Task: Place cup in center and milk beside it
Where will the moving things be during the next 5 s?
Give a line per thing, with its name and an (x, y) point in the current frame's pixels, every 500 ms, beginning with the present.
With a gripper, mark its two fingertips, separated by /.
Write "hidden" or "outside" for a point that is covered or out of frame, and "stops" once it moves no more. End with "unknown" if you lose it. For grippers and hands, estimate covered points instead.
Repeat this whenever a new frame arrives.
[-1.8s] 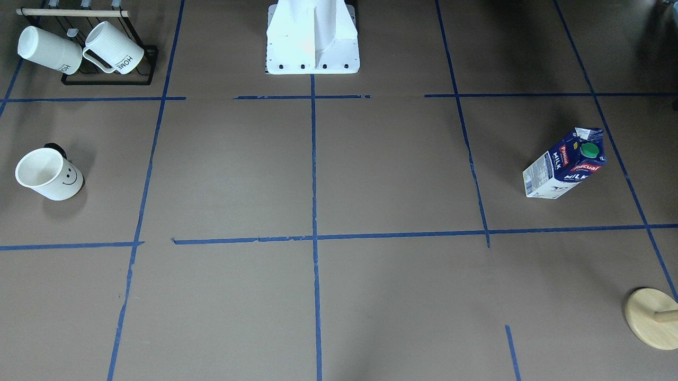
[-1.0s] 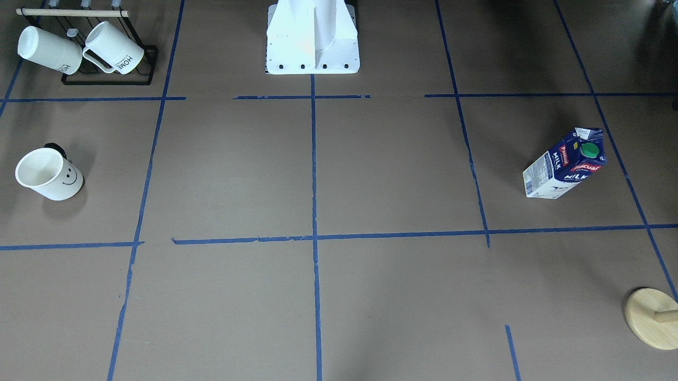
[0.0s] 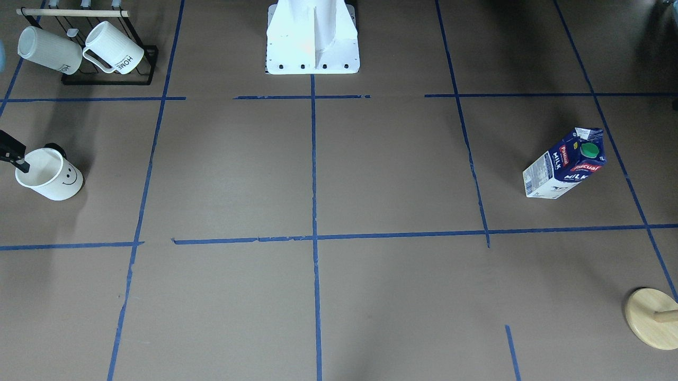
white cup with black handle: (50, 174) (50, 174) (51, 174) (79, 187) (110, 198) (178, 199) (245, 199) (292, 200) stops
robot's left gripper: outside/(675, 107) outside/(675, 107) outside/(675, 107) outside/(675, 107) outside/(675, 107) outside/(675, 107) outside/(675, 107) outside/(675, 107) outside/(674, 107) outside/(675, 108) outside
robot's right gripper: (27, 169)/outside (45, 172)/(3, 181) (39, 178)/(22, 182) (39, 186)/(37, 187) (96, 205)/(94, 206) (210, 208)/(208, 208) (259, 207)/(257, 207) (274, 202)/(272, 202) (280, 203)/(268, 202) (291, 208)/(254, 204) (219, 227)/(173, 226)

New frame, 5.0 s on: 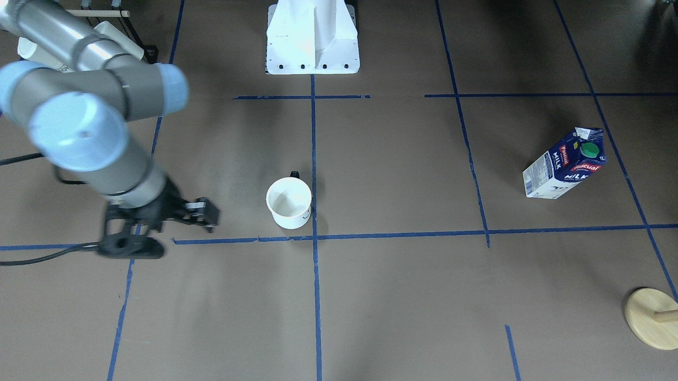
blue and white milk carton: (564, 165) (564, 165) (564, 165) (564, 165) (564, 165) (564, 165) (564, 165) (543, 169) (508, 177) (423, 180) (382, 184)
robot's left gripper: outside outside outside (674, 151)/(631, 145) (628, 151)/(586, 146) (608, 150)/(567, 145) (598, 151)/(562, 146) (579, 157)/(561, 154) (539, 162)/(520, 159) (433, 161)/(413, 161) (360, 163)/(340, 164)
robot's right gripper: (212, 228)/(166, 227) (35, 217)/outside outside outside stops

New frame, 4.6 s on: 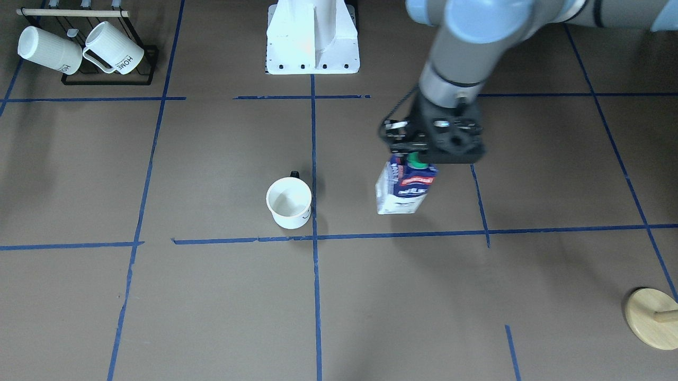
blue and white milk carton: (405, 181) (376, 184) (347, 188) (333, 189) stops
robot's left gripper: (413, 161)/(393, 161) (354, 165)/(335, 166) (344, 173)/(324, 173) (349, 176)/(320, 176) (374, 166)/(327, 166) (502, 167)/(453, 159) (656, 159)/(608, 148) outside/(662, 117) outside/(668, 100) stops

